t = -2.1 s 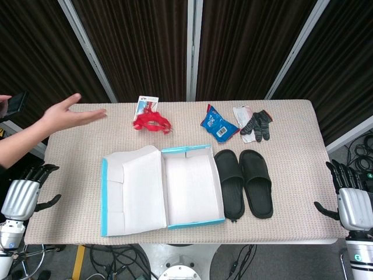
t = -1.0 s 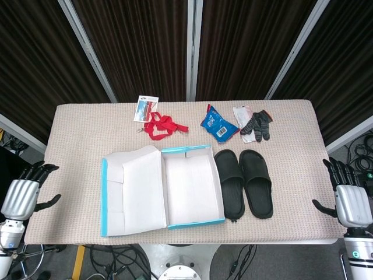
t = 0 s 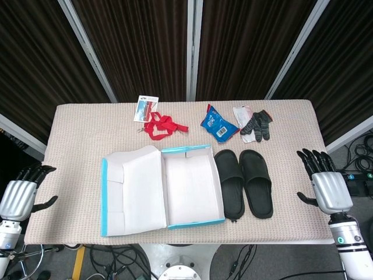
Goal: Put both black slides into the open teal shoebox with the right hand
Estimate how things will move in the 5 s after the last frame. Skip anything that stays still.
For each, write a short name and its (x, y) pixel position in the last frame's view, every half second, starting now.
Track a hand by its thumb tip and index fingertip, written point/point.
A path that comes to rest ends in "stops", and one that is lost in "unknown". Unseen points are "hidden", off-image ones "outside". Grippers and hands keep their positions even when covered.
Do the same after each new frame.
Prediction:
black slide sandal: (230, 185) (230, 185) (230, 185) (230, 185) (230, 185) (230, 185) (231, 186) (235, 182) (243, 172) (225, 166) (193, 175)
left robot hand: (57, 197)/(55, 169) (54, 197)/(53, 169) (51, 198)/(49, 169) (50, 200)/(48, 171) (51, 201)/(48, 172) (52, 202)/(49, 174) (53, 204)/(50, 175) (54, 205)/(52, 175) (55, 204)/(53, 175) (54, 204)/(52, 174) (51, 203)/(48, 174)
right robot hand: (298, 194)/(298, 152) (274, 181)/(265, 140) (252, 180)/(237, 146) (242, 180)/(230, 153) (240, 180)/(227, 158) (240, 180)/(228, 161) (240, 179)/(229, 160) (246, 176)/(233, 153) (258, 167)/(241, 140) (239, 166)/(226, 134) (207, 173)/(194, 143)

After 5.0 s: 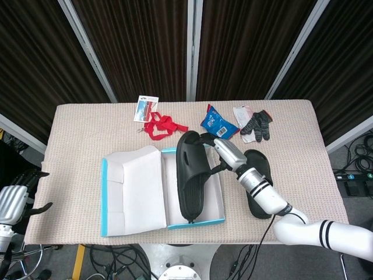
black slide sandal: (193, 175) (177, 180) (172, 182) (170, 184) (170, 187) (173, 187) stops
right robot hand: (207, 173)/(194, 143) (191, 177)/(180, 148) (186, 178)/(174, 150) (184, 180)/(173, 153) (184, 182)/(173, 156) (186, 183)/(175, 157) (187, 183)/(176, 157) (188, 183)/(176, 156) (190, 184)/(174, 150) (201, 180)/(186, 143) (236, 172)/(221, 134)

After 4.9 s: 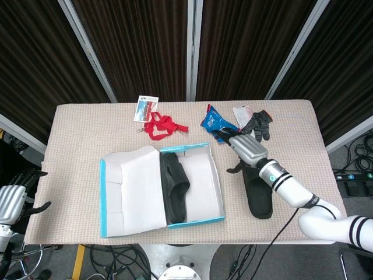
black slide sandal: (258, 184) (258, 184) (258, 184) (258, 184) (258, 184) (259, 185) (258, 181) (246, 166) (220, 163) (202, 174) (197, 180)
right robot hand: (227, 171)/(212, 132) (269, 178)/(257, 141) (269, 181)/(256, 145) (267, 183)/(253, 151) (266, 183)/(253, 157) (267, 182)/(254, 159) (266, 177)/(254, 154) (258, 167)/(245, 137) (233, 164)/(222, 132) (214, 172)/(203, 144) (208, 176)/(197, 149)

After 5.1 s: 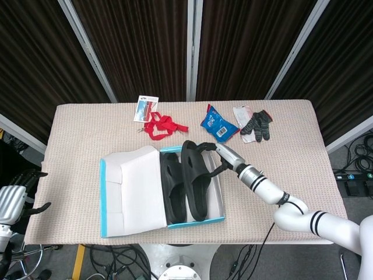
right robot hand: (207, 176)/(196, 149) (208, 177)/(197, 151) (208, 179)/(196, 152) (208, 180)/(193, 149) (204, 181)/(188, 144) (190, 190)/(173, 150) (187, 200)/(170, 164) (197, 201)/(181, 167) (202, 199)/(188, 163) (204, 196)/(190, 155) (257, 184)/(250, 143)

